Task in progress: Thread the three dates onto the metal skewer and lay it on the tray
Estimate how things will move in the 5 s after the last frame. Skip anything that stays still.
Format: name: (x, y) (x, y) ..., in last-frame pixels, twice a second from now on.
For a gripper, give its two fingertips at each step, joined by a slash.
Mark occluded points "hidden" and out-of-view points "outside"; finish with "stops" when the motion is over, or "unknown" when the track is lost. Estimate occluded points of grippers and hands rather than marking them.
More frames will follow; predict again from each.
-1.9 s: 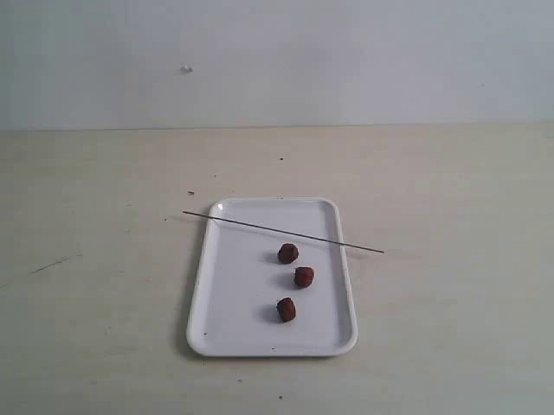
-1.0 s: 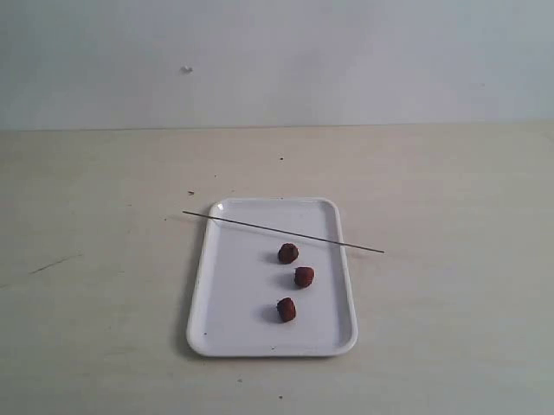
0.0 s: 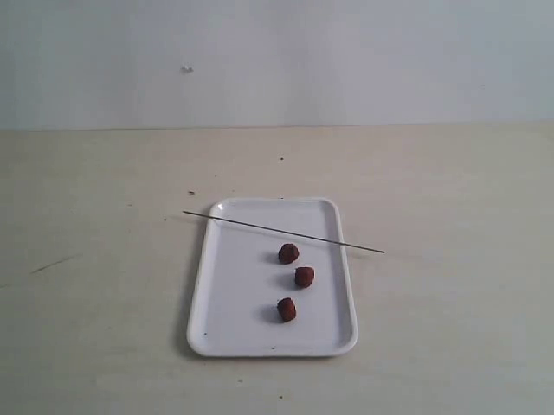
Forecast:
robot's right gripper: outside outside outside (475, 79)/(476, 79) (409, 145)/(412, 142) (364, 201)/(368, 191) (332, 225)/(341, 205) (331, 237)/(337, 216) (326, 241)/(331, 220) (324, 252)/(329, 231) (327, 254)/(334, 235)

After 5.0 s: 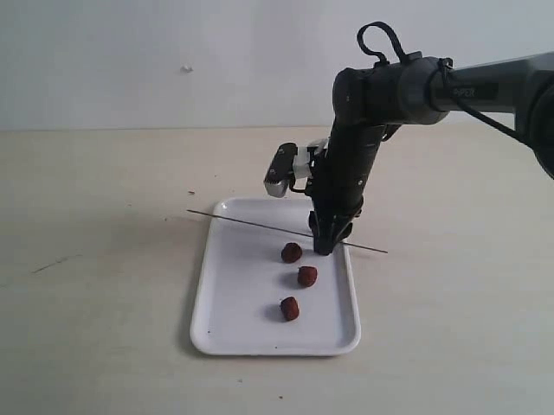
thin metal skewer: (287, 231) (294, 218) (301, 205) (356, 182) (487, 167) (547, 170) (537, 171) (532, 180) (528, 186) (530, 181) (528, 185)
robot's right gripper: (327, 254)/(334, 235) (330, 251)/(335, 235) (337, 242)/(337, 240) (379, 192)/(380, 192) (532, 229)/(534, 229) outside outside outside outside stops

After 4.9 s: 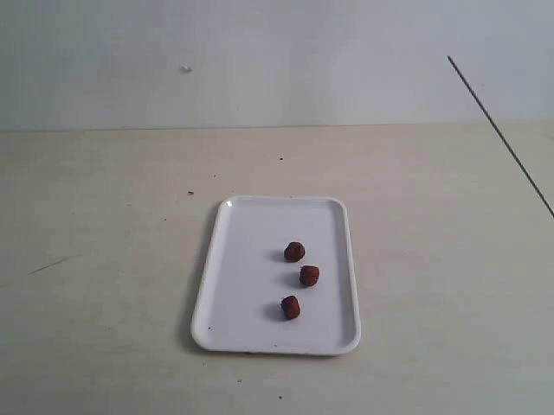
thin metal skewer: (530, 181) (520, 202) (510, 222) (508, 225) (508, 225) (502, 235) (494, 248) (486, 260) stops
robot's left gripper: outside (71, 123)/(71, 123) (222, 198)/(223, 198) (247, 225)/(247, 225) (250, 227)/(251, 227) (264, 219)/(267, 221) (272, 218)/(298, 220) (279, 263)/(328, 260) (269, 254)/(316, 254) (274, 242)/(318, 243) (279, 246)/(324, 246)
robot's right gripper: outside outside (550, 314)/(552, 313) (547, 308)/(549, 307) (547, 308)/(549, 307) (536, 312)/(538, 311) (525, 321)/(527, 320) (516, 322)/(518, 321) stops

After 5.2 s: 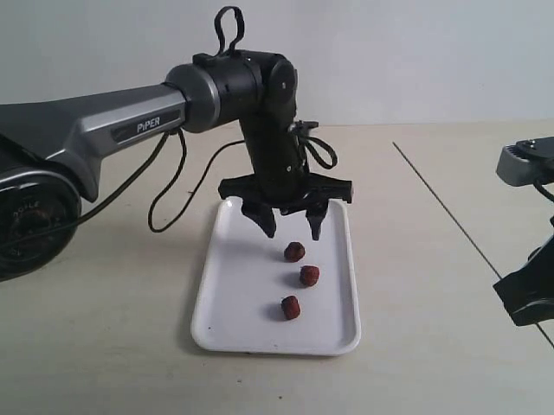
white rectangular tray: (279, 275) (279, 275) (279, 275) (279, 275) (279, 275) (279, 275) (279, 275) (277, 274) (272, 272) (268, 271) (265, 270)
dark red date: (294, 252) (294, 252) (294, 252) (294, 252) (294, 252) (294, 252) (294, 250) (293, 249) (284, 241) (270, 228) (271, 212)
dark red date: (309, 276) (309, 276) (309, 276) (309, 276) (309, 276) (309, 276) (309, 276) (307, 275) (304, 273) (299, 272) (296, 271)
dark red date: (291, 307) (291, 307) (291, 307) (291, 307) (291, 307) (291, 307) (291, 307) (289, 306) (284, 304) (279, 303) (276, 302)
robot's left gripper: (276, 237)/(322, 240) (279, 228)/(326, 229) (279, 244)/(326, 246) (266, 241)/(312, 247) (266, 242)/(312, 248) (266, 255)/(312, 260) (264, 251)/(309, 258) (264, 255)/(308, 264) (271, 252)/(299, 261) (274, 252)/(294, 259) (248, 198)/(265, 210)

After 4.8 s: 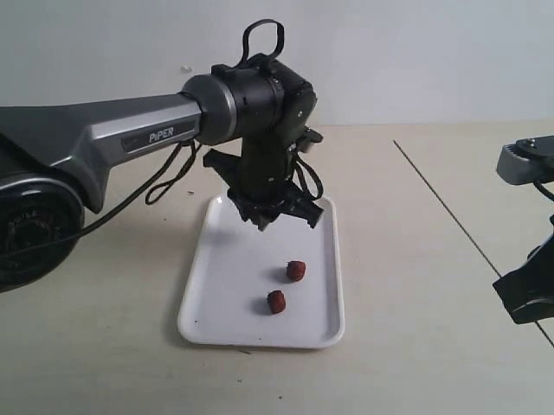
thin metal skewer: (483, 255) (470, 269) (456, 283) (444, 295) (442, 295) (440, 295) (436, 294) stops
dark red date: (261, 220) (284, 200) (307, 180) (328, 163) (328, 163) (319, 161) (312, 157) (319, 158) (313, 164) (309, 169) (310, 168)
robot's left gripper: (247, 216)/(265, 226) (270, 168)/(283, 183) (319, 149)/(310, 170) (334, 156)/(319, 177) (339, 157)/(324, 178) (318, 150)/(303, 170) (326, 150)/(310, 170) (328, 151)/(312, 170) (323, 152)/(306, 170) (321, 162)/(303, 180) (321, 162)/(303, 180)
robot's right gripper: (510, 314)/(512, 314) (513, 322)/(515, 321) (500, 353)/(501, 352) (474, 360)/(476, 359) (466, 358)/(467, 357) (470, 365)/(471, 364) (465, 363)/(466, 363) (461, 361)/(462, 361) (460, 363)/(461, 362) (458, 352)/(460, 351) (449, 355)/(451, 354)

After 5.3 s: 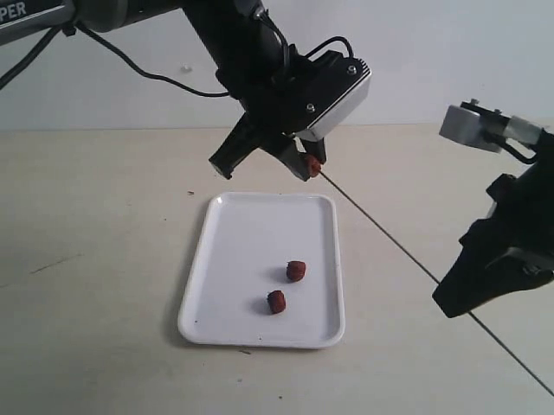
thin metal skewer: (436, 282) (414, 276) (388, 234) (375, 213) (365, 197) (370, 200) (377, 207) (407, 213) (461, 217) (492, 253) (503, 251)
dark red date: (311, 166) (313, 167) (316, 163) (325, 166) (333, 168) (338, 166) (343, 168) (373, 182) (441, 200) (474, 238) (484, 234)
robot's left gripper: (324, 161)/(305, 179) (326, 161)/(308, 179) (329, 158)/(310, 177) (340, 159)/(322, 179) (345, 161)/(327, 181) (349, 162)/(332, 183) (360, 140)/(328, 194) (273, 57)/(276, 106) (238, 61)/(275, 78) (218, 93)/(260, 103) (209, 207)/(252, 222)
robot's right gripper: (437, 311)/(438, 311) (416, 307)/(417, 306) (382, 254)/(383, 254) (359, 221)/(361, 221) (360, 218)/(362, 218) (362, 219)/(363, 220) (371, 227)/(372, 227) (405, 224)/(406, 224) (483, 257)/(484, 257) (519, 316)/(521, 315) (523, 302)/(525, 301)

